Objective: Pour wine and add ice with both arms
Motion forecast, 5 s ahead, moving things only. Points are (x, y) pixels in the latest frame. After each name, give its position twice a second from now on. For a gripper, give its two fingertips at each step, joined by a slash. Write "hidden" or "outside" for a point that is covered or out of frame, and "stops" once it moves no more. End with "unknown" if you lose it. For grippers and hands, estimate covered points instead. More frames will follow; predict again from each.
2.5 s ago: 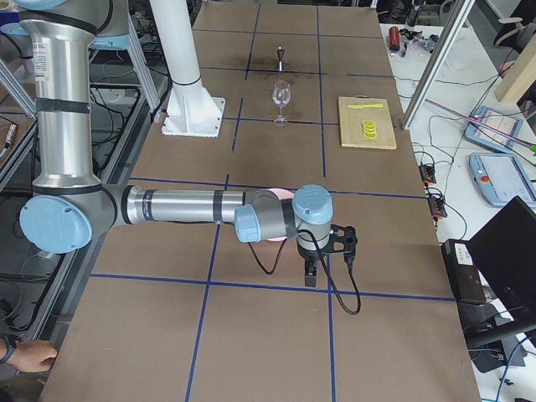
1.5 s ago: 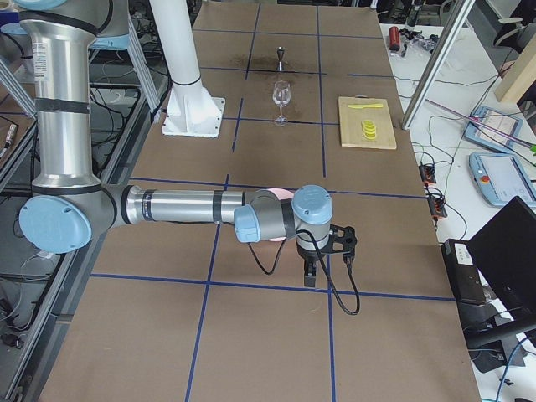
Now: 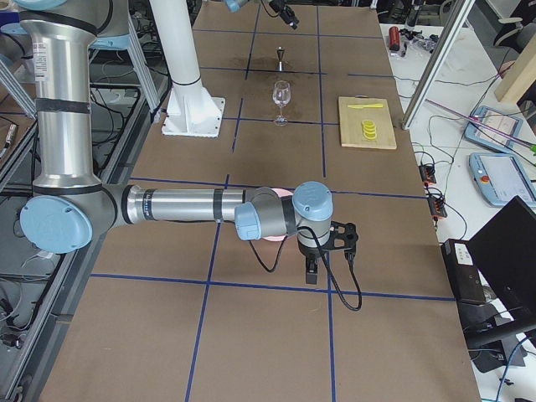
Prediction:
robot's left gripper: (297, 24)/(295, 30) (289, 32)/(286, 39) (282, 41)/(279, 50) (280, 48)/(276, 56) (281, 53)/(278, 62) (281, 55)/(278, 64) (282, 57)/(280, 64) (282, 59)/(281, 63) (282, 59)/(282, 62) (284, 57)/(283, 60) (288, 58)/(287, 61)

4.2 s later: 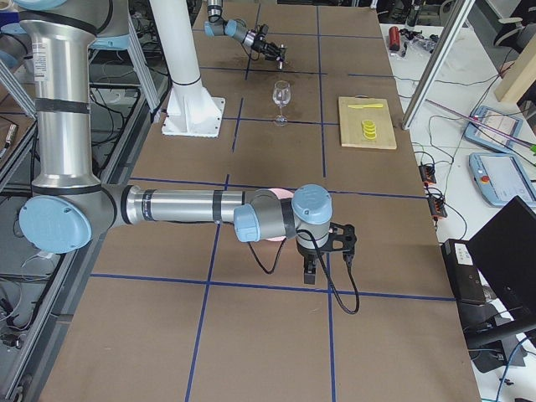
steel jigger: (281, 57) (284, 57) (287, 56) (287, 57) (282, 62) (278, 66) (278, 67) (279, 67) stops
robot's left gripper: (283, 59)/(282, 61) (286, 58)/(285, 60) (289, 58)/(288, 60) (290, 57)/(289, 60) (286, 68)/(283, 71) (282, 78)/(279, 81) (281, 77)/(278, 80) (284, 77)/(281, 81) (285, 78)/(282, 81) stops

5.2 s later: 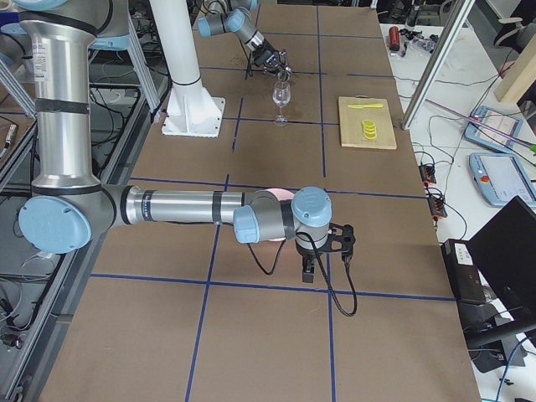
steel jigger: (283, 68) (284, 68) (285, 68) (285, 66) (286, 63) (287, 61) (287, 56) (286, 52) (285, 49) stops
robot's left gripper: (289, 76)/(285, 79) (289, 75)/(286, 78) (290, 73)/(287, 76) (291, 73)/(287, 76) (292, 73)/(288, 75) (294, 66)/(290, 69) (293, 65)/(290, 68) (290, 58)/(288, 62) (289, 50)/(287, 53) (286, 49)/(284, 52) (281, 53)/(279, 55)

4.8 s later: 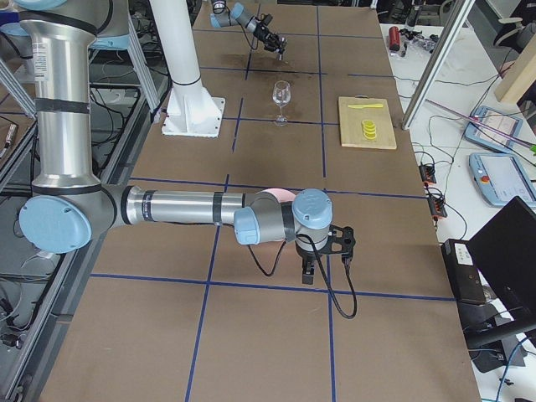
robot's left gripper: (283, 52)/(281, 54) (280, 53)/(279, 55) (281, 54)/(280, 56) (281, 56)/(280, 58) (281, 57)/(280, 58) (281, 57)/(280, 59) (280, 55)/(277, 61) (277, 55)/(271, 63) (271, 49)/(263, 57) (272, 40)/(264, 48) (276, 34)/(269, 42)
robot's right gripper: (311, 248)/(308, 277) (311, 248)/(308, 277) (311, 248)/(308, 277) (311, 248)/(308, 277) (311, 247)/(308, 276) (310, 247)/(308, 276) (310, 247)/(308, 276) (310, 247)/(308, 275) (310, 247)/(308, 276) (309, 236)/(307, 265) (290, 205)/(294, 231)

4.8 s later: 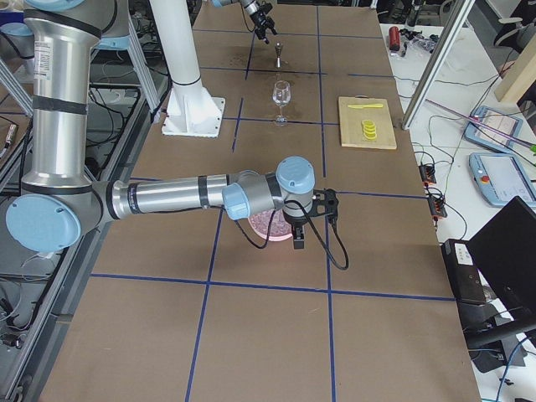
clear ice cube: (274, 228) (274, 228) (274, 228) (274, 228) (274, 228) (274, 225) (275, 221) (278, 204) (280, 169) (280, 132) (279, 95)
robot's left gripper: (274, 36)/(267, 45) (283, 28)/(275, 36) (293, 23)/(287, 30) (299, 22)/(293, 28) (300, 22)/(294, 28) (300, 21)/(294, 27) (300, 20)/(294, 26) (300, 19)/(294, 25) (300, 18)/(294, 23) (308, 14)/(303, 21) (315, 7)/(310, 15)
robot's right gripper: (297, 217)/(299, 244) (288, 193)/(290, 218) (280, 192)/(283, 215) (271, 205)/(274, 226) (271, 208)/(273, 226) (273, 208)/(275, 226) (273, 214)/(274, 223) (276, 203)/(276, 208) (285, 160)/(285, 165) (288, 114)/(287, 118) (280, 82)/(279, 86)

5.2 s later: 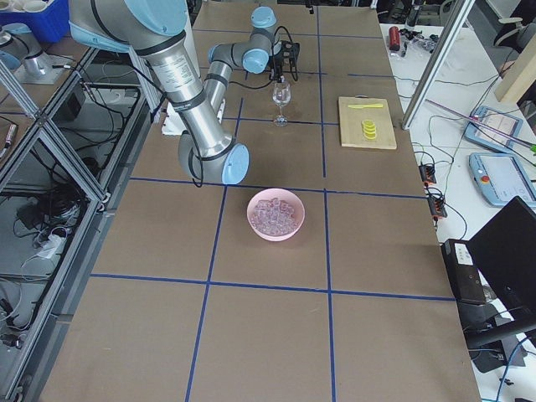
clear ice cube: (279, 81) (280, 84) (281, 87) (281, 92) (281, 96) stops
robot's left gripper: (316, 7)/(310, 15) (316, 6)/(310, 13) (315, 5)/(310, 13) outside/(308, 7) outside/(305, 1) outside/(297, 1) outside/(292, 3) outside/(291, 3) outside outside outside
robot's right gripper: (280, 79)/(279, 83) (283, 80)/(282, 84) (284, 76)/(281, 88) (286, 100)/(283, 118) (299, 160)/(301, 180) (307, 221)/(315, 247) (303, 236)/(311, 263) (304, 236)/(311, 264) (304, 239)/(309, 269) (299, 245)/(302, 275) (293, 245)/(297, 275)

